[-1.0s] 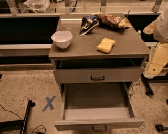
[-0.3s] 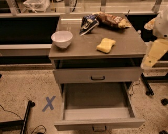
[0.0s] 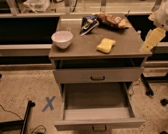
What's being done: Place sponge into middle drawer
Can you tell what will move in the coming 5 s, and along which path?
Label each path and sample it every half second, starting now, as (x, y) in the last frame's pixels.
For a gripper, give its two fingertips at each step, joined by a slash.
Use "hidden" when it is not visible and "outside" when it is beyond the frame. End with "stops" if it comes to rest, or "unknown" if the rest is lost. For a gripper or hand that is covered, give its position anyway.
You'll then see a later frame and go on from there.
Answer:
yellow sponge: (106, 46) (106, 46) (106, 46) (106, 46) (106, 46) (106, 45) (107, 43) (110, 42) (119, 37) (125, 44) (131, 50)
robot gripper: (143, 50)/(149, 18) (135, 44)/(147, 17) (122, 45)/(134, 27) (115, 46)/(127, 29) (109, 48)/(119, 32) (105, 48)/(110, 38) (106, 47)/(107, 41) (108, 45)/(110, 39) (116, 41)/(118, 34) (122, 45)/(124, 39) (129, 49)/(130, 44)

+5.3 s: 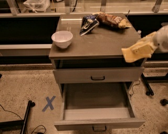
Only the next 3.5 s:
yellow sponge: (135, 54) (125, 73) (119, 83) (116, 87) (110, 98) (107, 105) (104, 108) (101, 111)
robot gripper: (133, 52)/(134, 47) (122, 71)/(125, 66) (118, 83)/(121, 77) (114, 86)/(117, 80) (109, 96)/(111, 91) (106, 105)/(108, 99) (103, 106)/(105, 101) (100, 107)/(104, 97)

